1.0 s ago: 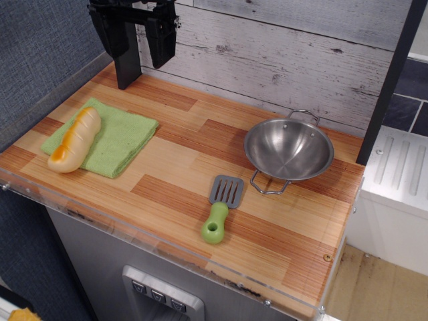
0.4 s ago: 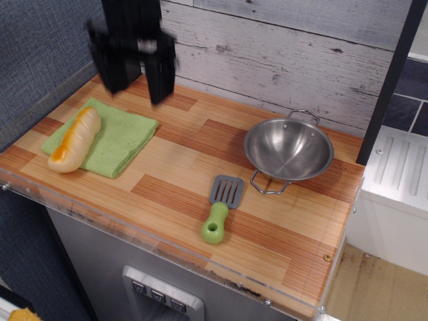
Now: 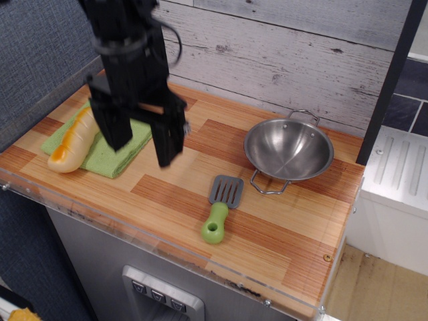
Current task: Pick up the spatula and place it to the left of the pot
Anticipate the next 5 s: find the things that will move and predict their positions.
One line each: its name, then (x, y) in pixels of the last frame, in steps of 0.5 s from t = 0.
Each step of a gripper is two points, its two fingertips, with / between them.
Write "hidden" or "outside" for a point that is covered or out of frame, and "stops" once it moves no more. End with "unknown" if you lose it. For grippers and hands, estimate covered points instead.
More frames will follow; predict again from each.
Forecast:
green-handled gray spatula: (222, 207) (222, 207) (222, 207) (216, 204) (188, 186) (190, 100) (210, 117) (212, 112) stops
black robot gripper: (118, 150)/(165, 167) (145, 199)/(194, 221) (177, 241)/(224, 267) (190, 228)/(222, 244) (163, 209)/(188, 220) (167, 122)/(191, 130) (188, 134)/(208, 142) (186, 120)/(212, 130) (179, 90)/(217, 102) (149, 90)/(189, 106) (121, 92)/(163, 110)

